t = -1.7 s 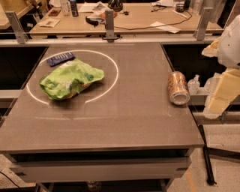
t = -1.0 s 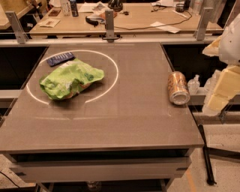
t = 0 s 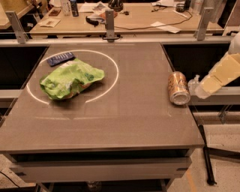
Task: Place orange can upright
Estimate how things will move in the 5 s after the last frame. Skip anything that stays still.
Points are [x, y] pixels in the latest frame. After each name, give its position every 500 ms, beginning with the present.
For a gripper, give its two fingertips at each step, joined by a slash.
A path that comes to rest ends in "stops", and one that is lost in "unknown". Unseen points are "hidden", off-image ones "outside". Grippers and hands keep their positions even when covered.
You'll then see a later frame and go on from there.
robot gripper: [199, 95]/[224, 69] [192, 87]/[227, 76] [185, 82]/[228, 79] [180, 78]/[227, 80] [168, 76]/[220, 81] [159, 78]/[212, 82] [156, 80]/[209, 84] [156, 82]/[208, 85] [156, 83]/[207, 85] [158, 86]/[201, 88] [163, 89]/[195, 89]

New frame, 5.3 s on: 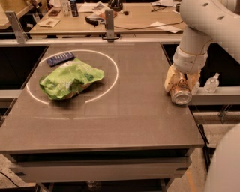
orange soda can: [180, 88] [180, 82] [182, 72] [183, 64] [182, 57] [180, 55] [180, 55] [176, 49] [169, 39] [162, 36] [156, 40]
robot gripper: [167, 90]/[191, 89] [166, 83]/[191, 82] [168, 73]/[193, 72] [168, 65]/[191, 64] [167, 60]/[187, 56] [166, 60]/[184, 54] [166, 60]/[183, 54] [163, 53]/[177, 45] [160, 40]/[170, 34] [152, 38]/[163, 31] [147, 44]/[158, 35]

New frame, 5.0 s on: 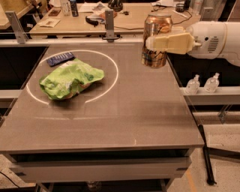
orange soda can: [156, 40] [150, 56] [145, 71] [143, 74] [140, 81] [138, 87] [138, 93] [139, 97] [139, 98] stops
robot gripper: [147, 44]/[158, 35] [141, 62]/[149, 49] [136, 81]/[143, 62] [135, 84]/[141, 65] [132, 91]/[138, 71] [131, 97]/[136, 78] [130, 102]/[135, 83] [131, 106]/[137, 87] [131, 107]/[137, 88] [132, 109]/[139, 88] [136, 114]/[141, 83]

